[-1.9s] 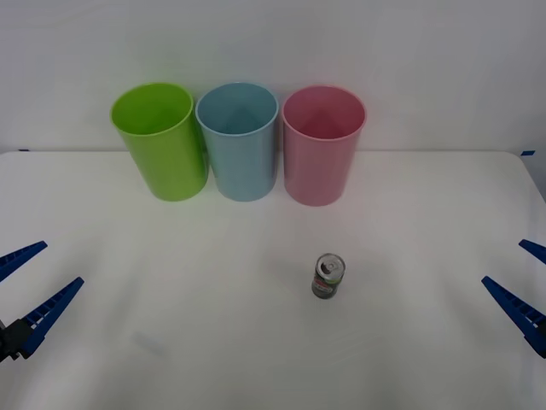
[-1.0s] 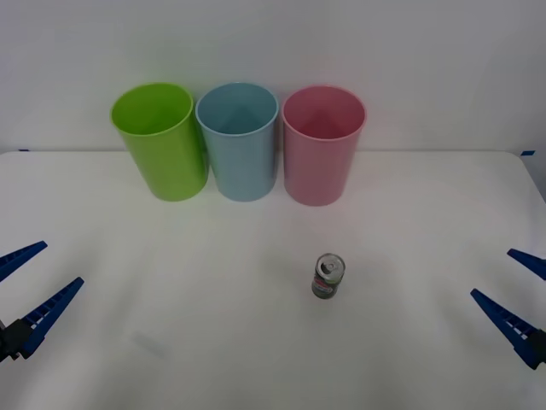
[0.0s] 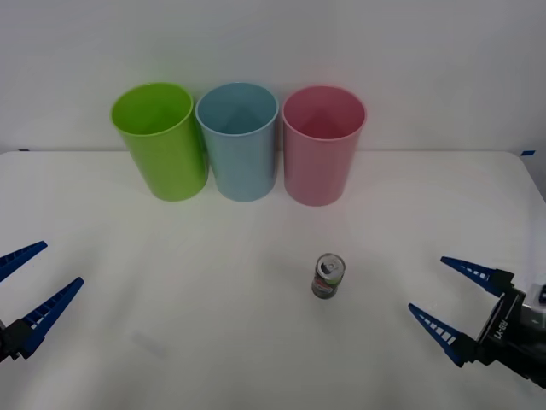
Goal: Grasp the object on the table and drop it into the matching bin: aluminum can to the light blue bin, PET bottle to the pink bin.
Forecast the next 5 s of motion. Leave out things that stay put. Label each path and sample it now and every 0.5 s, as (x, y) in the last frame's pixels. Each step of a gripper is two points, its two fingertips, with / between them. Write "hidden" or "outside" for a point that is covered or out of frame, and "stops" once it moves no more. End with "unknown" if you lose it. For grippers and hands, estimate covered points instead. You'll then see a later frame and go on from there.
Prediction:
aluminum can: (328, 276) (328, 276) (328, 276) (328, 276) (328, 276) (327, 275) (326, 274) (328, 269) (331, 261) (329, 230) (326, 183)
robot's right gripper: (415, 303)/(445, 260) (380, 307)/(406, 265) (344, 308)/(370, 267) (320, 296)/(348, 257) (305, 288)/(335, 252) (301, 286)/(332, 251) (311, 272)/(321, 260) (314, 267)/(316, 264) (317, 253)/(319, 250) (310, 221)/(313, 217) (305, 176)/(308, 172)

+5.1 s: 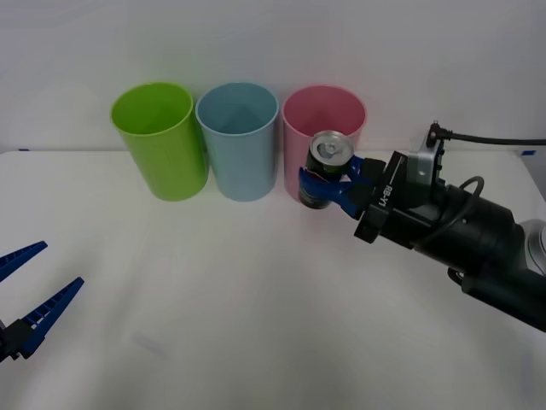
aluminum can: (325, 170) (287, 123) (265, 101) (244, 82) (248, 69) (253, 73) (248, 76) (241, 75) (235, 63) (234, 57) hidden
robot's right gripper: (303, 161)/(305, 157) (269, 114)/(272, 111) (243, 77)/(246, 74) (227, 60)/(230, 58) (236, 55)/(239, 54) (240, 61)/(244, 59) (238, 68)/(241, 66) (232, 68)/(236, 66) (218, 56)/(222, 54) (222, 44)/(226, 42) (206, 57)/(242, 36)

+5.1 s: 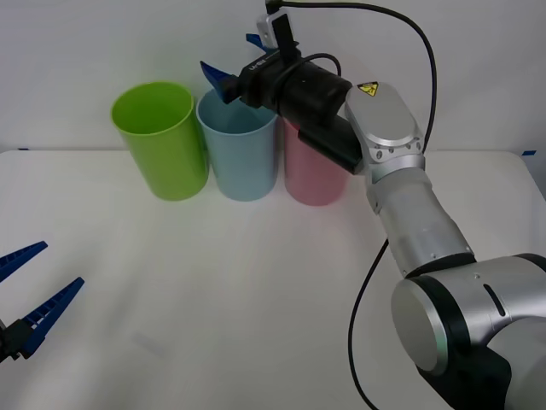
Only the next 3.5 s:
robot's right gripper: (204, 60)/(244, 36) (179, 94)/(223, 63) (207, 152)/(247, 112) (279, 206)/(317, 165) (339, 240)/(378, 199) (381, 273)/(420, 231) (414, 298)/(454, 256) (445, 325)/(484, 284)

